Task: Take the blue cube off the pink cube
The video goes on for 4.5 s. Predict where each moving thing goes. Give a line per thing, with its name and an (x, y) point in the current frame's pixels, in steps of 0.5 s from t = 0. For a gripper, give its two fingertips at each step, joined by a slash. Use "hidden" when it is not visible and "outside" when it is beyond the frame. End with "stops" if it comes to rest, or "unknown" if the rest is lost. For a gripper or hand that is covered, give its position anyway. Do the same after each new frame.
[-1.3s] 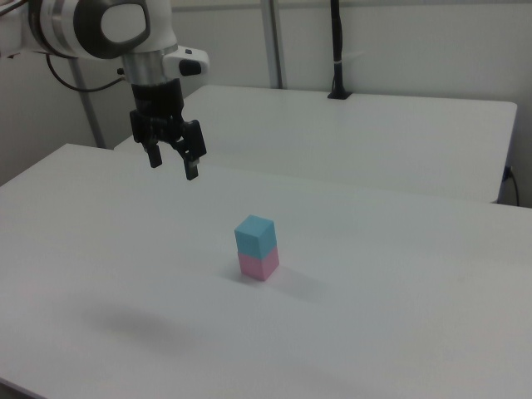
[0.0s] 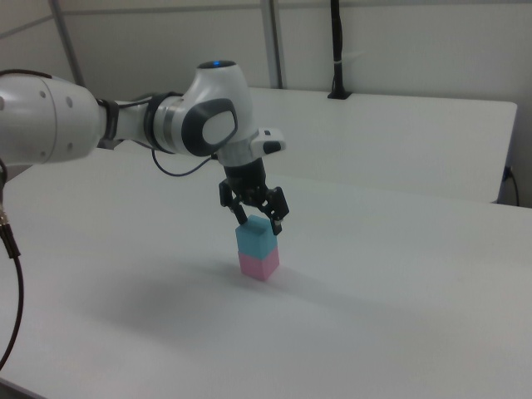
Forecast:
blue cube: (256, 237) (252, 235) (248, 232) (247, 232) (247, 232) (248, 232) (252, 236) (288, 276) (322, 315) (322, 324)
gripper: (276, 233)/(244, 225) (268, 236)/(248, 231) (261, 236)/(256, 235) (278, 231)/(252, 225) (263, 221)/(230, 213) (258, 233)/(225, 225) (256, 232)/(234, 227) (304, 260)/(277, 255) (337, 318)/(306, 313) (325, 286)/(283, 275)

